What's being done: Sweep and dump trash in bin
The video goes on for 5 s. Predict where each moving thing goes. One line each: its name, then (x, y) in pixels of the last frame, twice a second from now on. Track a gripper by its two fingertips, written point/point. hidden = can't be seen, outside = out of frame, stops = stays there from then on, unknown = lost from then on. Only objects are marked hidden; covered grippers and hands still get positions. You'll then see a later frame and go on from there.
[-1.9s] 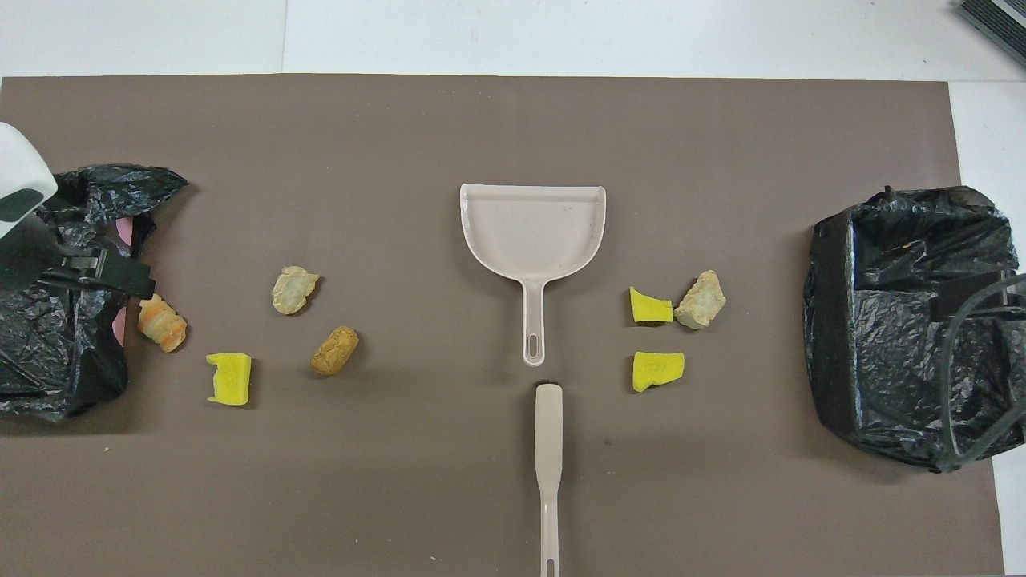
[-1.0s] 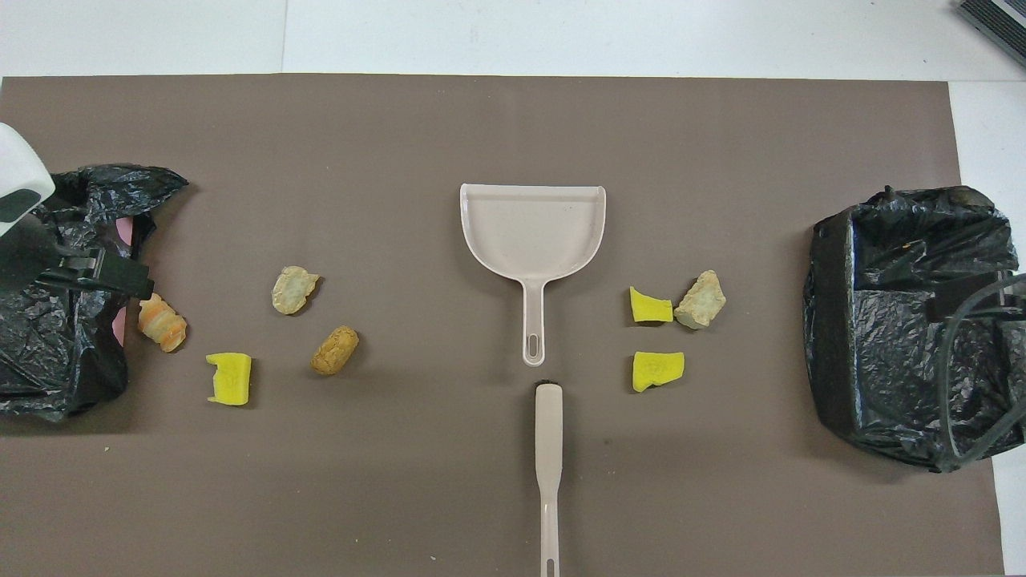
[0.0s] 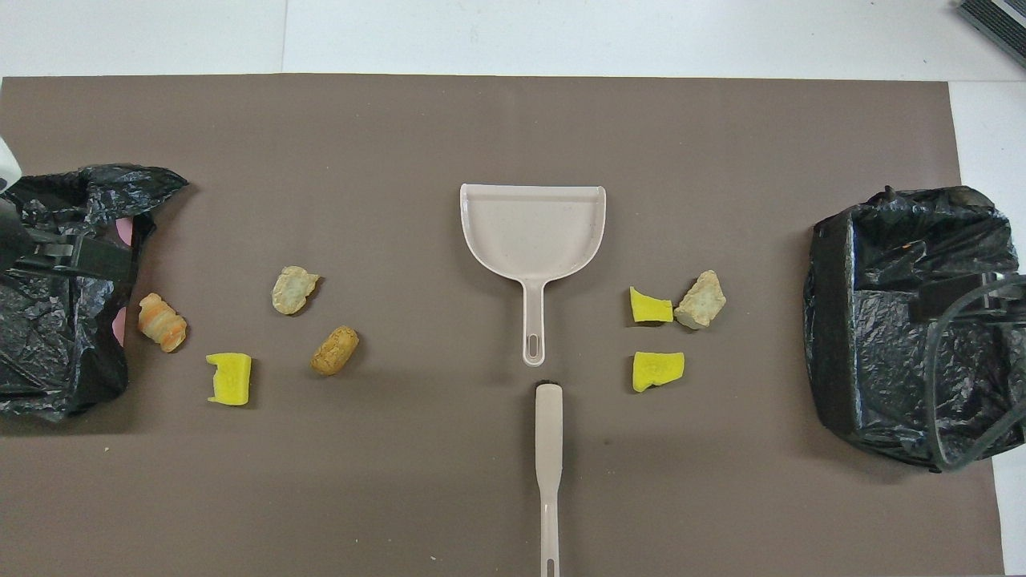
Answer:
beige dustpan: (532, 248) (532, 248) (532, 248) (532, 248) (532, 248) (532, 248) (532, 248) (532, 248) (532, 248) (534, 247) (569, 269)
beige hand brush: (548, 478) (548, 478) (548, 478) (548, 478) (548, 478) (548, 478) (547, 478) (532, 479) (490, 465) (455, 438) (334, 378)
robot's left gripper: (129, 272)/(44, 266) (142, 274)/(58, 266) (271, 309)/(198, 290) (398, 374)/(334, 350) (532, 470)/(472, 449) (584, 542)/(524, 519) (570, 523)/(526, 509) (537, 499)/(522, 496) (499, 485)/(483, 483) (440, 445)/(424, 445) (350, 386)/(333, 389)
robot's right gripper: (1013, 316)/(916, 312) (1010, 321)/(914, 317) (979, 297)/(886, 293) (838, 255)/(760, 253) (735, 255)/(667, 249) (662, 268)/(598, 260) (602, 295)/(539, 293) (572, 308)/(513, 309) (557, 316)/(516, 318) (556, 305)/(536, 306) (639, 314)/(623, 326)

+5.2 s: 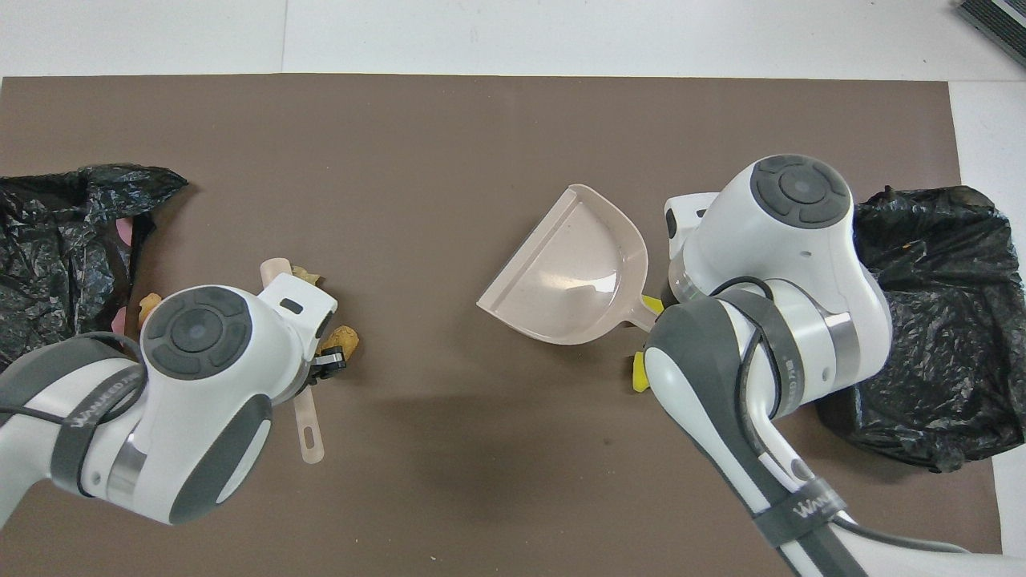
beige dustpan: (582, 277) (528, 326) (507, 346) (506, 357) (511, 354) (491, 350) (484, 361) (487, 366) (497, 366) stops
beige hand brush: (293, 357) (175, 371) (150, 391) (184, 396) (230, 373) (217, 355) (267, 352) (314, 350) (400, 360) (389, 336) (372, 323)
striped croissant piece: (162, 322) hidden hidden (214, 313) (276, 303) (279, 303) (302, 302) (348, 298) (449, 312) (463, 316) (471, 319)
pale bread piece: (293, 288) (293, 288) (293, 288) (299, 286) (306, 284) (308, 283) (321, 278) (357, 266) (417, 254) (418, 255) (426, 257)
L-shaped yellow sponge scrap: hidden (229, 378) (229, 378) (254, 374) (285, 368) (282, 367) (295, 365) (322, 357) hidden (424, 355) (436, 357)
brown oval bread roll: (335, 349) (335, 349) (335, 349) (335, 349) (335, 349) (335, 350) (338, 351) (356, 356) (435, 383) (449, 388) (455, 391)
robot's left gripper: (315, 376)/(297, 381) (183, 385)/(163, 389) (131, 421)/(110, 425) (220, 416)/(203, 420) (241, 389)/(223, 393) (229, 374)/(212, 378) (280, 371)/(264, 374) (342, 368)/(326, 369) (420, 392)/(404, 388) (381, 341)/(365, 339) (357, 344)/(342, 340)
robot's right gripper: (664, 323)/(652, 339) (610, 350)/(604, 370) (584, 370)/(579, 390) (591, 370)/(586, 390) (600, 370)/(594, 389) (578, 374)/(571, 392) (570, 386)/(563, 405) (576, 391)/(569, 410) (590, 388)/(583, 407) stops

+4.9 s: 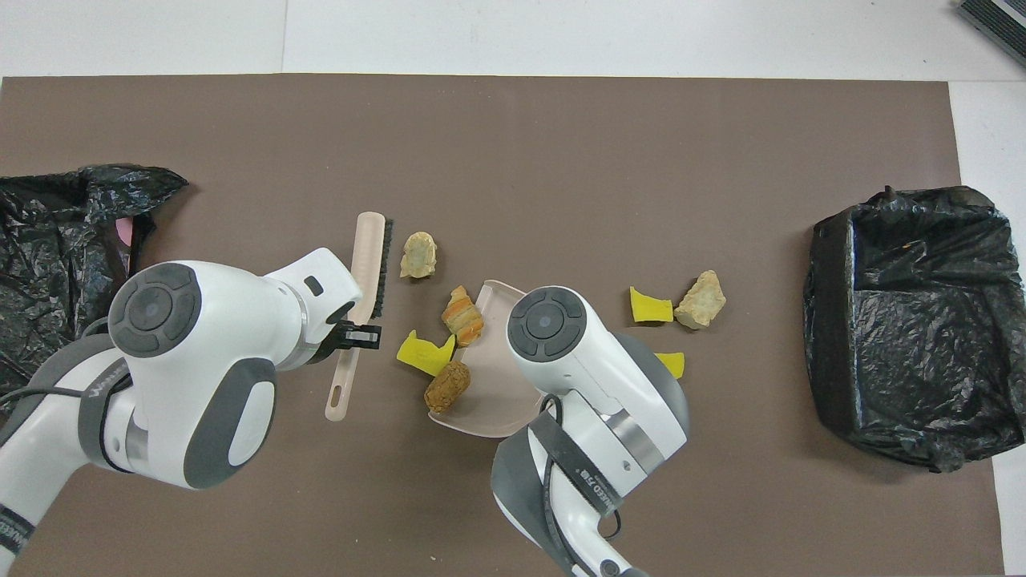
beige dustpan: (503, 367) (506, 366) (509, 364) (518, 354) (522, 347) (520, 351) (555, 343) (568, 346) (551, 357) (548, 353) (621, 293)
beige hand brush: (357, 311) (410, 356) (422, 363) (390, 327) (393, 316) (401, 320) (392, 313) (394, 318) (421, 349) (436, 370) (406, 364)
striped croissant piece: (463, 316) (489, 329) (512, 340) (531, 334) (537, 323) (534, 324) (562, 318) (570, 321) (555, 332) (556, 330) (641, 273)
pale bread piece: (418, 255) (446, 264) (461, 268) (463, 272) (470, 285) (479, 297) (477, 295) (476, 295) (496, 317) (523, 326) (596, 265)
L-shaped yellow sponge scrap: (425, 353) (463, 369) (487, 377) (498, 368) (500, 362) (499, 365) (530, 362) (541, 366) (529, 375) (529, 370) (599, 312)
brown oval bread roll: (447, 386) (474, 404) (491, 411) (500, 401) (503, 394) (503, 398) (535, 396) (548, 398) (535, 408) (533, 404) (597, 350)
robot's left gripper: (352, 338)/(337, 335) (396, 373)/(383, 366) (435, 407)/(422, 398) (382, 348)/(368, 340) (393, 335)/(382, 326) (398, 349)/(387, 340) (378, 331)/(366, 323) (402, 354)/(389, 347) (442, 399)/(430, 390) (421, 384)/(407, 378) (412, 378)/(396, 377)
robot's right gripper: (595, 391)/(588, 410) (598, 390)/(590, 409) (601, 388)/(593, 407) (604, 385)/(597, 404) (617, 374)/(608, 392) (611, 377)/(604, 397) (649, 364)/(642, 385) (641, 367)/(637, 387) (630, 376)/(625, 396) (653, 361)/(646, 381) (716, 329)/(706, 350)

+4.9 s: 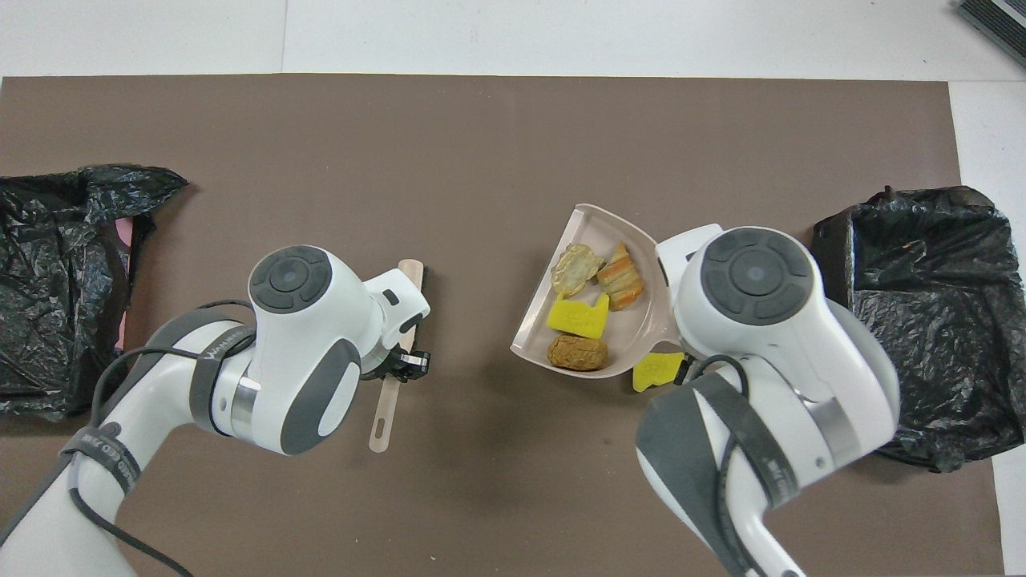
beige dustpan: (598, 297) (767, 270) (916, 310) (1013, 343) (1004, 346) (989, 330) (1011, 326) (1024, 336) (970, 320) (800, 244) (703, 220)
beige hand brush: (396, 353) (469, 436) (473, 466) (471, 479) (462, 465) stops
striped croissant piece: (620, 277) (777, 246) (928, 284) (1024, 314) (975, 327) (874, 345) (874, 345) (874, 345) hidden hidden hidden
pale bread piece: (575, 269) (726, 237) (884, 281) (983, 318) (965, 324) (925, 308) (902, 306) (913, 301) hidden hidden hidden
L-shaped yellow sponge scrap: (579, 316) (729, 291) (890, 332) (996, 366) (978, 373) (932, 363) (932, 359) (941, 356) hidden hidden hidden
brown oval bread roll: (577, 353) (726, 332) (889, 372) (994, 405) (986, 409) (951, 397) (897, 395) (883, 393) (883, 393) hidden hidden
robot's left gripper: (403, 372)/(387, 371) (480, 454)/(464, 454) (488, 511)/(472, 513) (481, 494)/(463, 498) (462, 393)/(404, 413) (392, 323)/(329, 338) (306, 276)/(237, 281) (197, 264)/(121, 261) (156, 272)/(74, 269) (147, 277)/(64, 273) (144, 283)/(60, 278)
robot's right gripper: (702, 334)/(693, 355) (878, 318)/(866, 341) outside outside outside outside outside outside outside (873, 295)/(853, 315) (717, 300)/(695, 309)

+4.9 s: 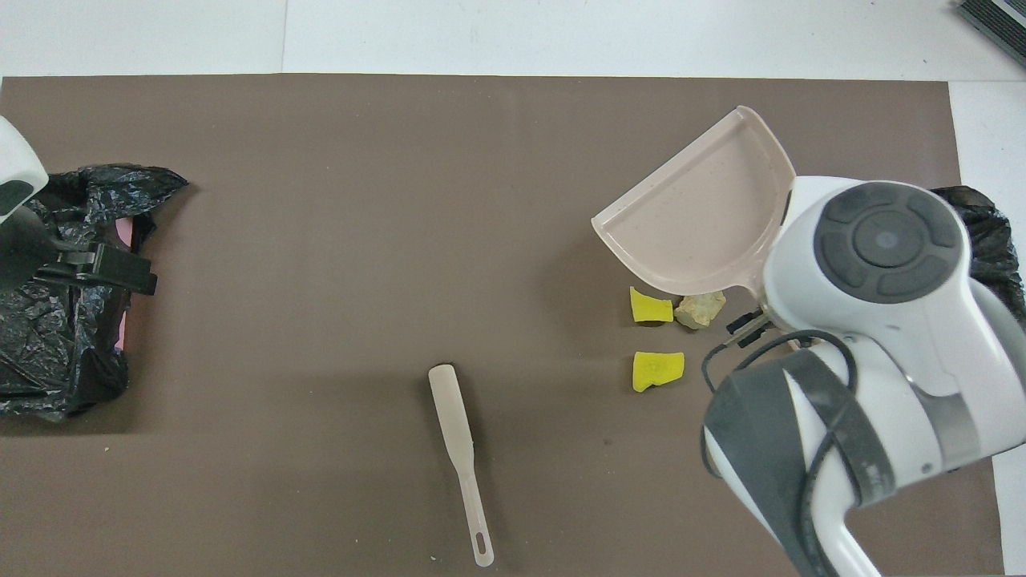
beige dustpan: (715, 220) (621, 220) (527, 220) (478, 233) (459, 245) (457, 248) (457, 248) (457, 248) (457, 248) (458, 248) (448, 230)
beige hand brush: (460, 458) (460, 458) (460, 458) (460, 458) (460, 458) (460, 458) (460, 458) (460, 458) (457, 461) (466, 462) (529, 441)
robot's left gripper: (145, 283)/(61, 278) (140, 283)/(56, 279) (140, 283)/(56, 279) (157, 281)/(74, 274) (193, 279)/(112, 268) (222, 262)/(143, 250) (341, 240)/(271, 234) (454, 276)/(393, 271) (480, 313)/(421, 307) (471, 318)/(434, 315) (458, 304)/(437, 303)
robot's right gripper: (733, 303)/(710, 313) (615, 288)/(593, 291) (538, 291)/(519, 292) (481, 314)/(461, 315) (471, 316)/(447, 316) (511, 346)/(445, 353) (535, 470)/(471, 495) (498, 490)/(442, 519) (484, 494)/(452, 511) (483, 501)/(468, 509) (548, 489)/(530, 496)

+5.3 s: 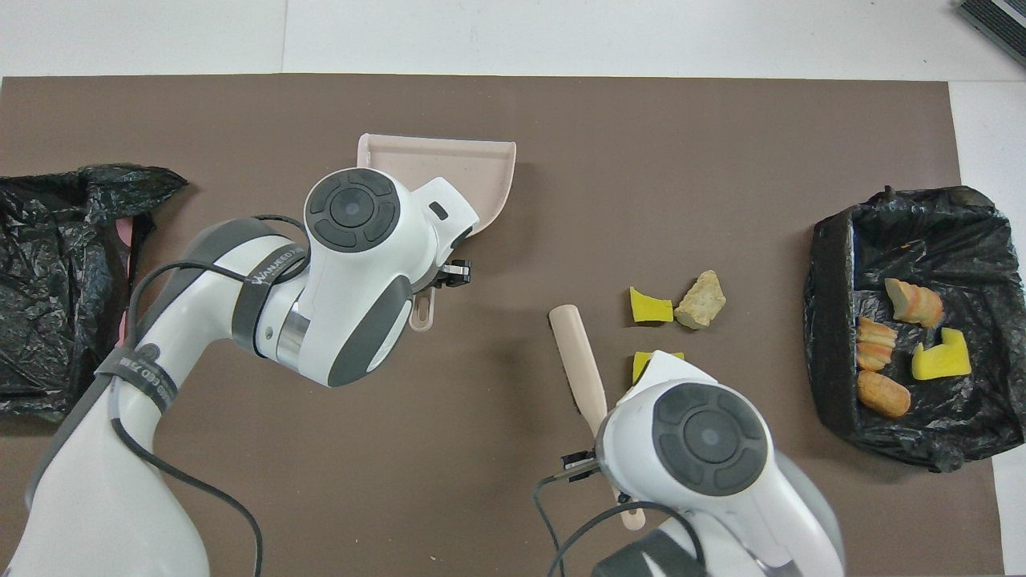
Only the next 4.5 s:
beige dustpan: (433, 207) (417, 217) (418, 266) (458, 331) (485, 364) (493, 363) (496, 362) (498, 361) stops
beige hand brush: (596, 412) (687, 359) (769, 313) (728, 339) (697, 356) (691, 359) (670, 367) (631, 382) (620, 382) (612, 382)
small yellow sponge scrap: (649, 306) (649, 306) (649, 306) (634, 307) (621, 309) (619, 309) (602, 316) (573, 329) (538, 341) (503, 353)
wide yellow sponge scrap: (657, 370) (657, 370) (657, 370) (657, 370) (655, 371) (654, 372) (637, 384) (606, 407) (600, 414) (595, 419)
beige angular chunk: (701, 300) (701, 300) (701, 300) (676, 313) (653, 324) (648, 327) (626, 338) (588, 358) (570, 371) (554, 385)
robot's left gripper: (437, 279)/(416, 277) (357, 282)/(336, 272) (333, 323)/(323, 304) (367, 372)/(364, 351) (406, 398)/(402, 377) (412, 401)/(406, 381) (413, 401)/(407, 382) (418, 404)/(412, 384) stops
robot's right gripper: (620, 452)/(601, 457) (782, 359)/(763, 363) (783, 347)/(765, 351) (736, 381)/(718, 383) (709, 391)/(692, 394) (709, 392)/(692, 396) (694, 403)/(678, 407) (615, 424)/(600, 430) (595, 424)/(578, 430) (695, 474)/(676, 477)

